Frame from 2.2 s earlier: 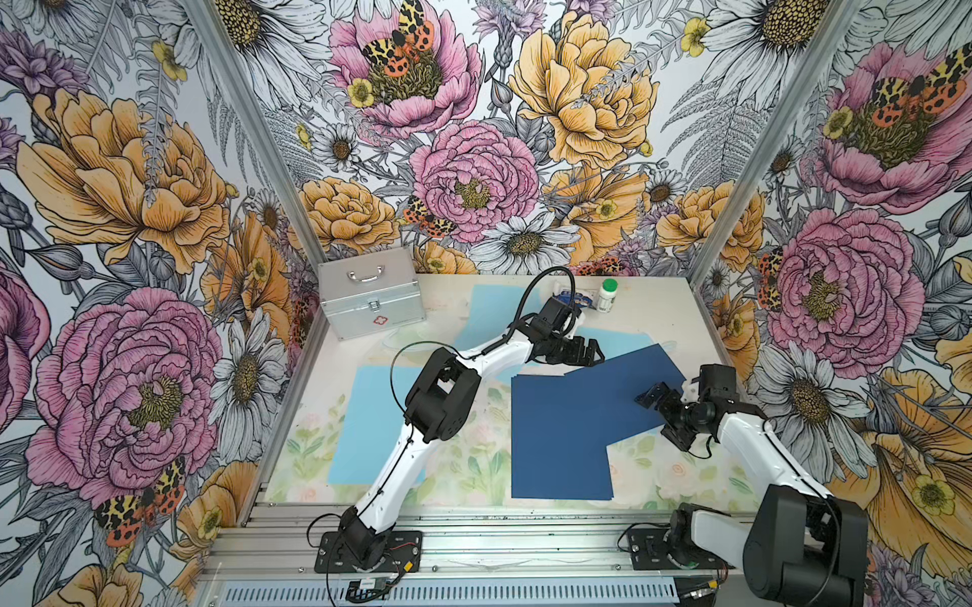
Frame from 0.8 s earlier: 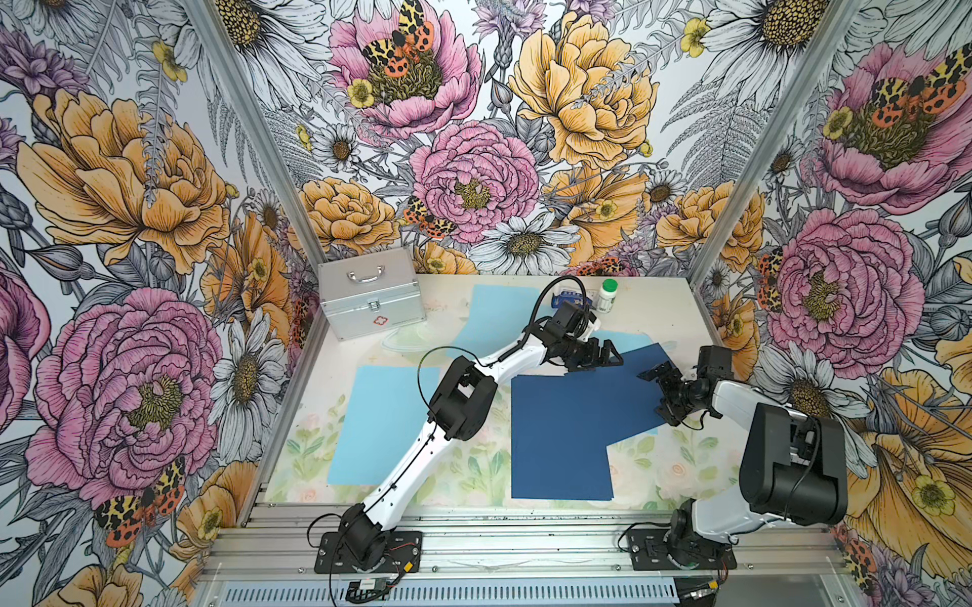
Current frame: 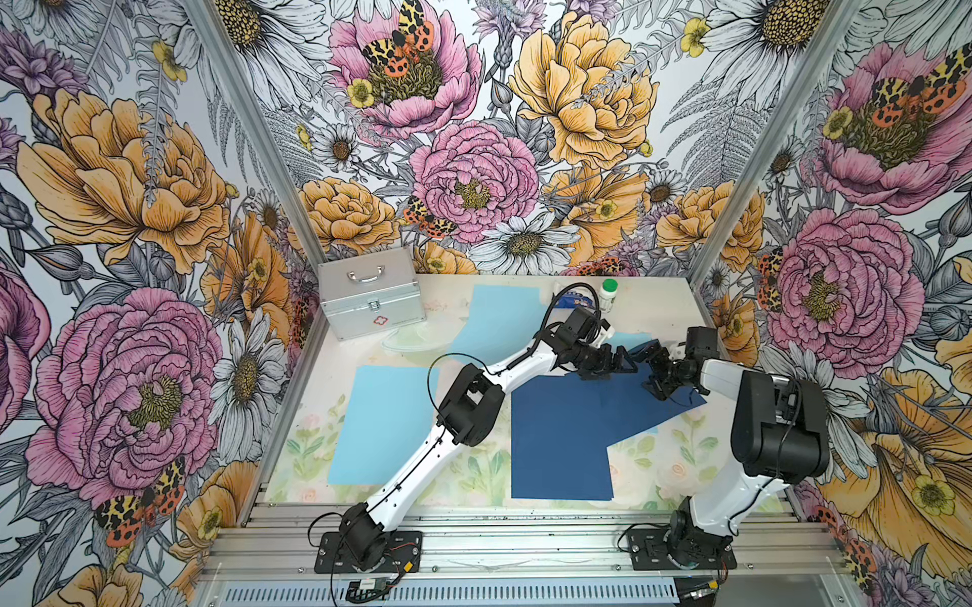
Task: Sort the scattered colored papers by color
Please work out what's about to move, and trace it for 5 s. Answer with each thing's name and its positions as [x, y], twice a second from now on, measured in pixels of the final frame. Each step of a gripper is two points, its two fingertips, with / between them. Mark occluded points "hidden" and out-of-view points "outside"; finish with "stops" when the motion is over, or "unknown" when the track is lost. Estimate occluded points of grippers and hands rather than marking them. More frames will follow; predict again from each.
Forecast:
robot's left gripper: [612, 378]/[638, 371] [612, 372]/[636, 363] [577, 335]/[603, 327] [549, 341]/[577, 333] [558, 356]/[586, 349] [566, 362]/[594, 356] [570, 367]/[597, 361] [572, 369]/[599, 362] [578, 370]/[603, 360] [588, 371]/[610, 361] [588, 357]/[600, 352]
robot's right gripper: [628, 357]/[642, 383] [622, 336]/[634, 361] [634, 316]/[651, 339] [672, 361]/[696, 389] [675, 373]/[704, 400] [672, 377]/[701, 403] [671, 376]/[699, 402] [645, 369]/[673, 392] [629, 359]/[651, 383] [616, 351]/[635, 375] [617, 349]/[635, 373]

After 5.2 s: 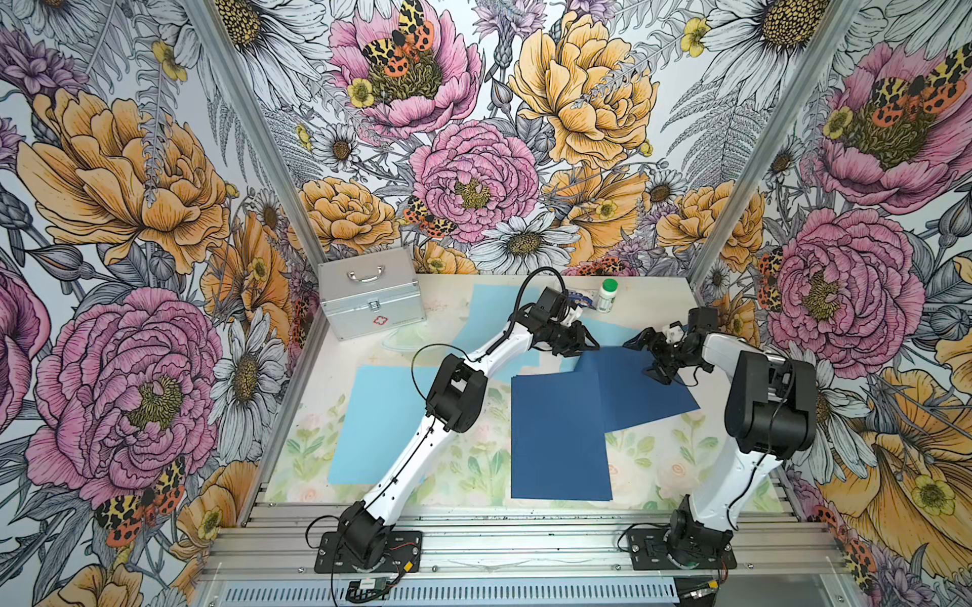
dark blue paper sheet: [630, 385] [661, 405] [662, 408] [662, 408] [663, 408] [666, 407] [668, 408] [670, 410] [670, 411] [654, 394] [624, 356]
light blue paper sheet: [598, 375] [598, 375] [598, 375] [598, 375] [601, 377] [610, 382] [626, 393] [635, 398] stops
robot's left gripper: [591, 352]/[600, 348] [588, 352]/[603, 345] [599, 354]/[621, 346] [603, 364]/[628, 356] [603, 365]/[628, 354] [609, 370]/[634, 359] [618, 382]/[638, 375] [622, 388]/[645, 381] [627, 393]/[638, 390] [622, 379]/[628, 378] [605, 331]/[611, 330]
robot's right gripper: [625, 346]/[643, 370] [656, 351]/[677, 379] [722, 406]/[745, 445] [713, 414]/[735, 451] [710, 403]/[730, 441] [691, 388]/[712, 422] [681, 379]/[701, 412] [679, 376]/[698, 409] [678, 375]/[697, 408] [669, 372]/[686, 405] [668, 355]/[684, 387]

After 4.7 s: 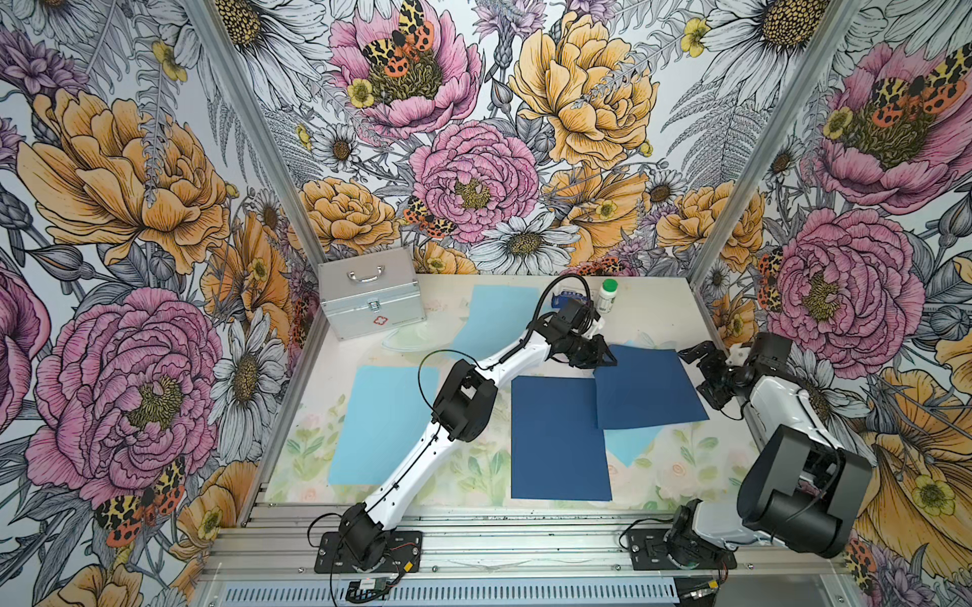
dark blue paper sheet: [646, 385] [609, 337] [577, 305] [568, 286] [577, 286] [573, 285] [559, 281] [566, 287] [574, 292] [579, 295] [576, 302]
robot's left gripper: [611, 365]/[617, 363] [598, 316]/[605, 316] [560, 285]/[567, 287] [571, 265]/[576, 266] [577, 259]/[583, 260] [564, 261]/[569, 261] [564, 262]/[568, 262] [569, 256]/[573, 256] [572, 275]/[576, 275] stops
robot's right gripper: [678, 354]/[696, 386] [644, 359]/[657, 390] [604, 337]/[607, 366] [581, 327]/[576, 353] [577, 294]/[563, 316] [592, 303]/[579, 322] [599, 303]/[588, 317] [571, 310]/[559, 332] [574, 306]/[564, 320] [589, 313]/[579, 326] [594, 316]/[585, 329]

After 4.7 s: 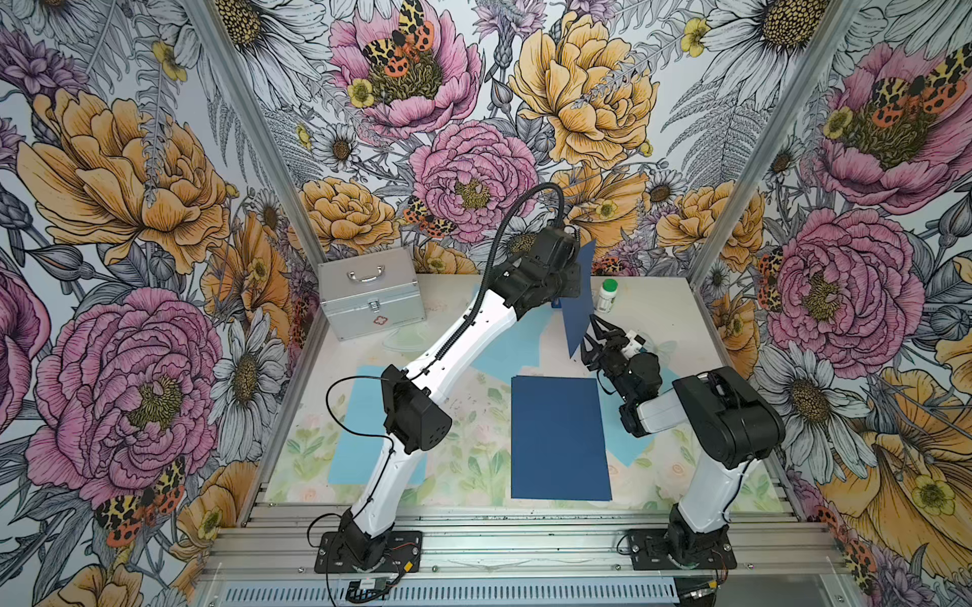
dark blue paper sheet: [579, 299] [574, 306] [572, 314] [546, 318] [566, 315] [578, 301] [586, 299] [592, 305] [599, 310] [604, 321] [576, 394]
robot's left gripper: [567, 275]/[571, 275] [565, 275]/[569, 275] [548, 285]/[570, 286] [452, 311]/[491, 301] [458, 339]/[488, 323] [503, 340]/[513, 320] [559, 306]/[557, 295] [557, 315]/[557, 305] [558, 319]/[559, 316] [562, 322]/[563, 321] [543, 380]/[543, 380]
robot's right gripper: [593, 315]/[582, 330] [591, 320]/[587, 326] [584, 327]/[584, 328] [561, 320]/[561, 320] [571, 270]/[571, 270] [574, 290]/[574, 290] [610, 305]/[611, 305] [632, 298]/[632, 298] [641, 302]/[641, 303] [642, 306]/[649, 310] [661, 318]/[685, 335]

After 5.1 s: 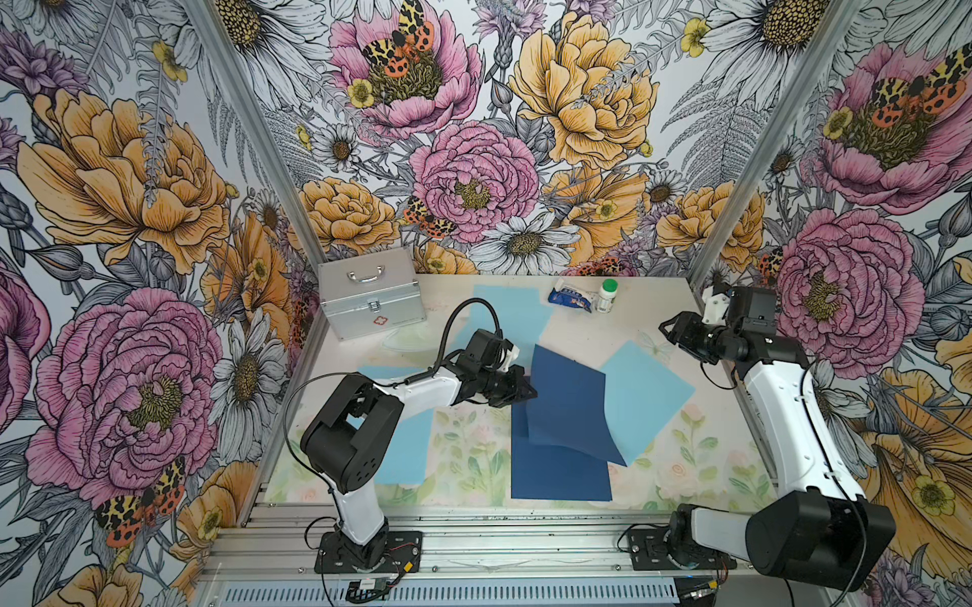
dark blue paper sheet: [571, 405] [556, 437] stops
robot's left gripper: [536, 394]/[537, 394] [525, 421]/[525, 421] [527, 421]/[528, 421] [524, 428]/[525, 428] [526, 427]/[527, 427] [507, 413]/[527, 406] [523, 351]/[557, 346] [592, 356]/[621, 359] [598, 360]/[626, 360] [601, 363]/[629, 359] [608, 366]/[628, 362]
robot's right gripper: [660, 326]/[677, 337] [618, 394]/[619, 394] [601, 400]/[602, 400] [595, 415]/[595, 416] [593, 422]/[593, 422] [588, 421]/[589, 421] [611, 366]/[641, 378] [653, 396]/[684, 423] [644, 392]/[670, 421] [637, 368]/[655, 397] [634, 362]/[651, 390]

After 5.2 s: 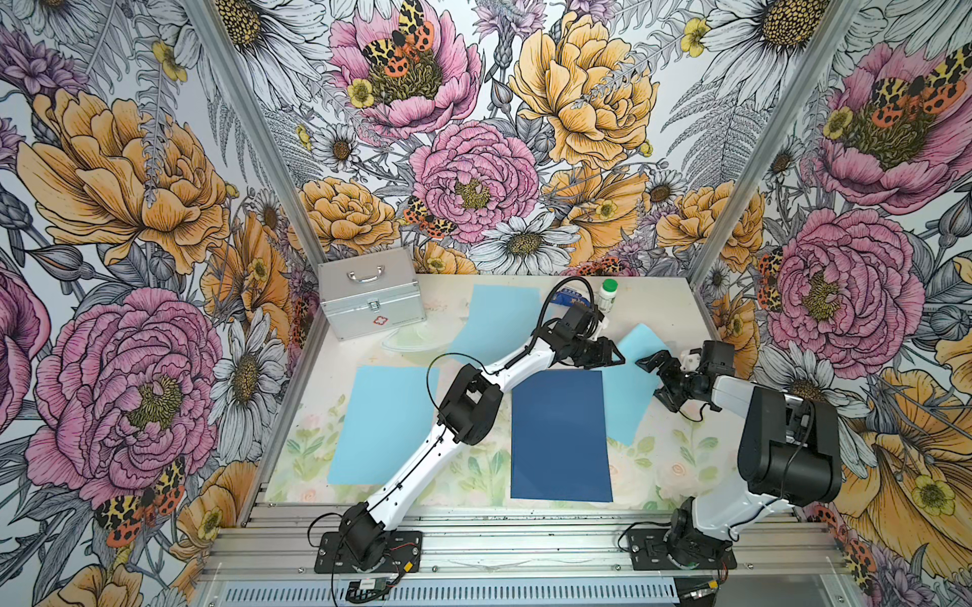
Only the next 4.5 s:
light blue paper sheet: [630, 382] [635, 361] [638, 332] [642, 326] [635, 326] [626, 326] [616, 324] [600, 328] [508, 349] [419, 369]
robot's left gripper: [612, 363]/[625, 360] [620, 343]/[628, 341] [628, 320]/[633, 318] [632, 307]/[635, 306] [618, 302]/[620, 302] [607, 303]/[609, 303] [598, 302]/[605, 300] [493, 332]/[521, 319] [389, 349]/[420, 327] [322, 378]/[343, 342]
robot's right gripper: [638, 363]/[654, 391] [664, 358]/[680, 388] [673, 350]/[692, 378] [675, 325]/[691, 347] [647, 317]/[653, 323] [648, 326]/[652, 330] [649, 331]/[649, 332] [616, 318]/[617, 318] [494, 359]/[495, 359] [397, 341]/[398, 341]

